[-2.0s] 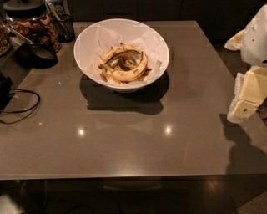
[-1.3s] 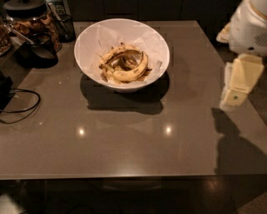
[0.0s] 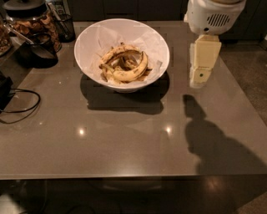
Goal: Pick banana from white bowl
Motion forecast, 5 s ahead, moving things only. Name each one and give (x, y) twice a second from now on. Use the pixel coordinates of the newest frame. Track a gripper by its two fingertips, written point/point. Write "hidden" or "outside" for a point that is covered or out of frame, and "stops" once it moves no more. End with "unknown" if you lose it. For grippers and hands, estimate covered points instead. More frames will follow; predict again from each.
robot gripper: (196, 86)/(186, 20) (183, 81)/(169, 18) (170, 76)/(153, 15) (166, 72)/(150, 13) (163, 69)/(146, 11) (158, 65)/(144, 15) (148, 59)/(140, 31) (143, 62)/(135, 34) (141, 64)/(132, 37) stops

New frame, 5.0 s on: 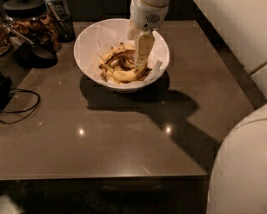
robot gripper: (139, 65)/(131, 38) (139, 65)/(130, 38) (138, 65)/(130, 38) (142, 69)/(129, 27) (144, 71)/(129, 23) (146, 75)/(130, 25) (146, 76)/(131, 29) (146, 72)/(129, 23) (142, 66)/(127, 26) (137, 63)/(126, 32) (136, 65)/(125, 34)

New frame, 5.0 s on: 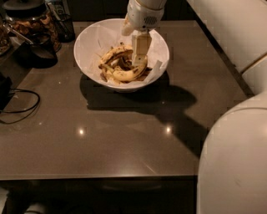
spotted yellow banana: (131, 72) (131, 72) (131, 72) (131, 72) (131, 72) (131, 72) (131, 72) (130, 71) (130, 71) (130, 62) (128, 48)
robot gripper: (136, 65)/(125, 34) (134, 70)/(124, 45) (133, 76)/(124, 52) (133, 79)/(125, 57) (133, 81)/(125, 59) (135, 83)/(125, 63) (135, 84)/(126, 66) (133, 82)/(127, 68) (132, 81)/(127, 69) (132, 73)/(127, 60) (130, 61)/(125, 47)

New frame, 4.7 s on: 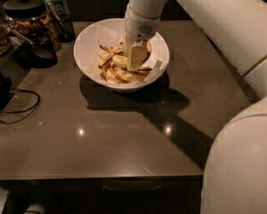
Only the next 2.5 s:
spotted yellow banana: (130, 59) (127, 43) (129, 43) (133, 51) (133, 55) (131, 56)
robot gripper: (132, 70)/(127, 57) (129, 56)/(124, 41) (130, 58)/(126, 41) (133, 66)/(130, 48) (133, 71)/(130, 51) (131, 72)/(129, 52)

